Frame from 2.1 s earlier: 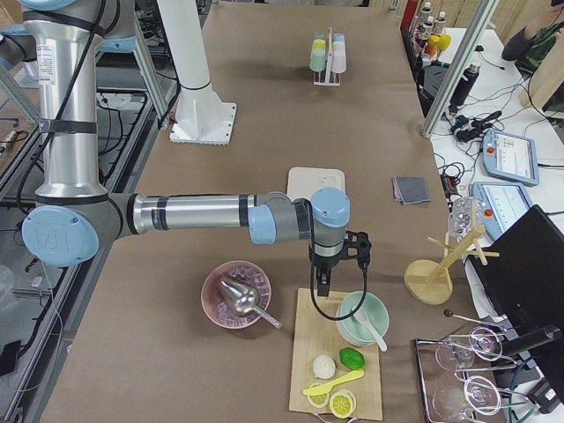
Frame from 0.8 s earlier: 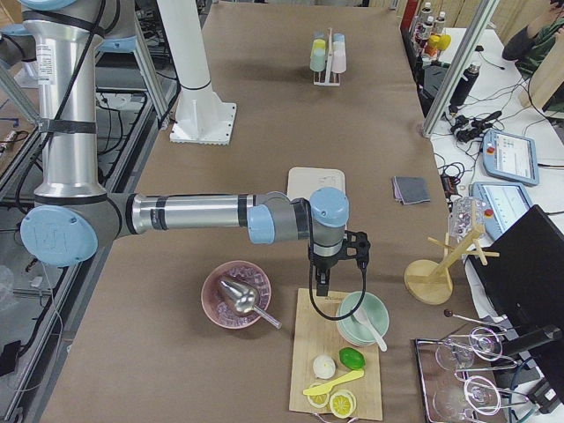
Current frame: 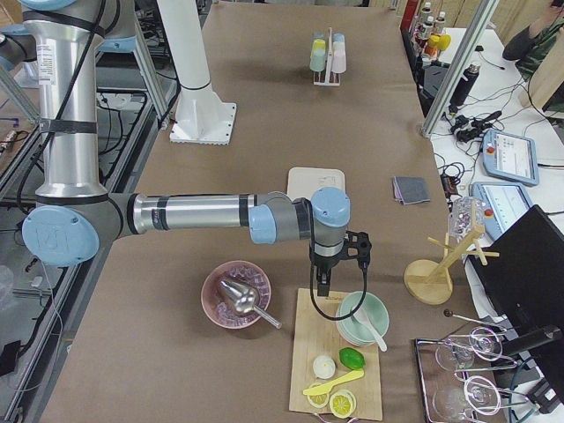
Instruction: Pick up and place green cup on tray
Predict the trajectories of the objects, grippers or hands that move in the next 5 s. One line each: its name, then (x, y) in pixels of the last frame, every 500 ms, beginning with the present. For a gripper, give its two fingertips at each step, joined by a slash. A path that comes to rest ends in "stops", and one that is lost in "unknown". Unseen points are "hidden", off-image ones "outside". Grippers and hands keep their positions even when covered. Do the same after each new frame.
robot's left gripper: outside outside outside outside/(305, 5) (316, 15)/(308, 23) (315, 27)/(302, 37) (313, 36)/(297, 45) (318, 41)/(301, 45) (316, 50)/(300, 48) (315, 57)/(300, 54) (319, 64)/(305, 59)
robot's right gripper: (323, 263)/(322, 292) (324, 261)/(323, 291) (326, 256)/(324, 285) (327, 237)/(325, 263) (319, 218)/(317, 243) (317, 218)/(317, 241) (313, 220)/(313, 243) (313, 223)/(314, 245) (316, 224)/(317, 245) (316, 228)/(317, 243) (316, 232)/(316, 241)

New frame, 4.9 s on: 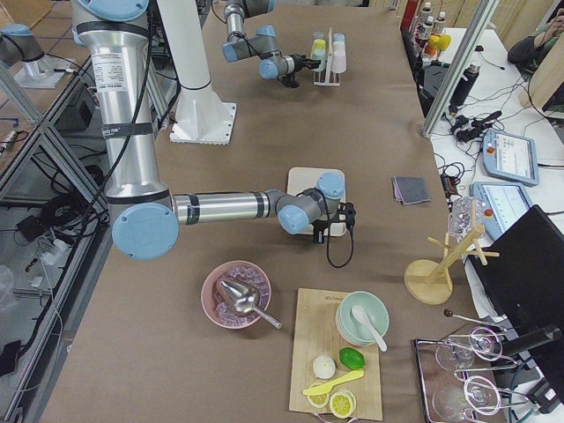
light green cup: (317, 61) (317, 61) (317, 61) (317, 61) (318, 60) (318, 60) (318, 60) (317, 58) (314, 51) (311, 44) (308, 39)
cream rectangular tray: (316, 201) (318, 200) (319, 199) (322, 193) (332, 173) (342, 153) (343, 137) (338, 127) stops
robot's left gripper: (318, 63)/(304, 58) (320, 66)/(307, 61) (321, 66)/(308, 61) (324, 65)/(311, 60) (327, 62)/(315, 57) (326, 63)/(313, 59) (324, 61)/(312, 57) (323, 58)/(312, 55) (322, 55)/(312, 52) (319, 43)/(308, 41) (313, 35)/(301, 35)
robot's right gripper: (316, 232)/(316, 242) (316, 232)/(316, 239) (316, 235)/(317, 236) (325, 227)/(325, 228) (337, 208)/(337, 209) (349, 181)/(349, 182) (345, 163)/(345, 164) (340, 150)/(340, 151) stops

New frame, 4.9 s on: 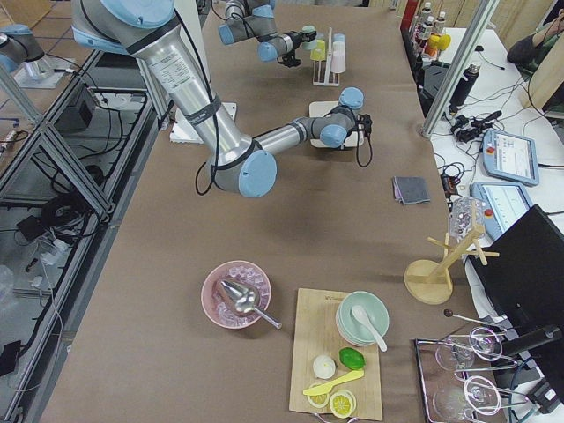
light green cup: (308, 37) (308, 55) (308, 72) (319, 82) (330, 93) (340, 102) hidden hidden hidden hidden (351, 116)
robot's left gripper: (314, 35)/(302, 35) (306, 41)/(295, 49) (305, 66)/(299, 79) (314, 85)/(310, 96) (327, 95)/(325, 105) (339, 107)/(337, 116) (346, 112)/(346, 121) (350, 116)/(351, 125) (351, 116)/(352, 124) (350, 117)/(351, 125) (348, 119)/(349, 127)
robot's right gripper: (338, 147)/(338, 148) (341, 148)/(341, 149) (343, 147)/(343, 148) (344, 144)/(344, 148) (348, 136)/(349, 152) (360, 133)/(361, 152) (365, 138)/(369, 158) (359, 153)/(365, 174) (358, 173)/(366, 195) (350, 202)/(354, 227) (337, 229)/(340, 256)

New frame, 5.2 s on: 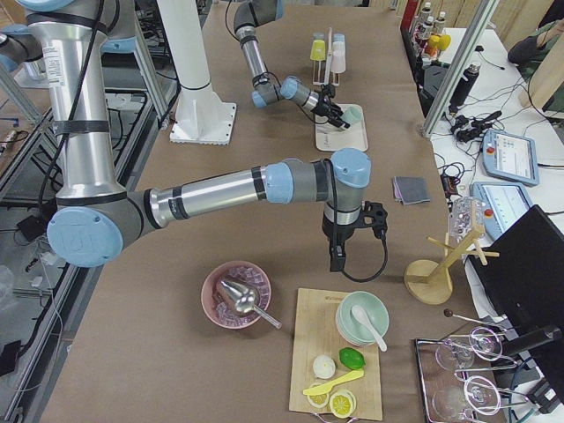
robot's left gripper: (347, 119)/(348, 128) (346, 119)/(347, 127) (344, 118)/(345, 126) (342, 117)/(343, 126) (339, 110)/(339, 119) (337, 98)/(334, 107) (338, 79)/(333, 88) (345, 61)/(342, 71) (352, 31)/(349, 42) (342, 3)/(339, 13) outside/(317, 5)
robot's right gripper: (332, 241)/(335, 269) (334, 253)/(338, 282) (334, 254)/(338, 284) (324, 263)/(326, 293) (320, 266)/(321, 296) (316, 270)/(317, 300) stops

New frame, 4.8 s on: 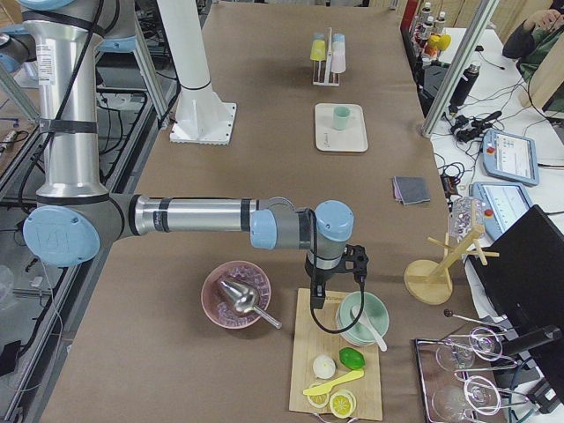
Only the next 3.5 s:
robot's left gripper: outside/(325, 8) outside stops

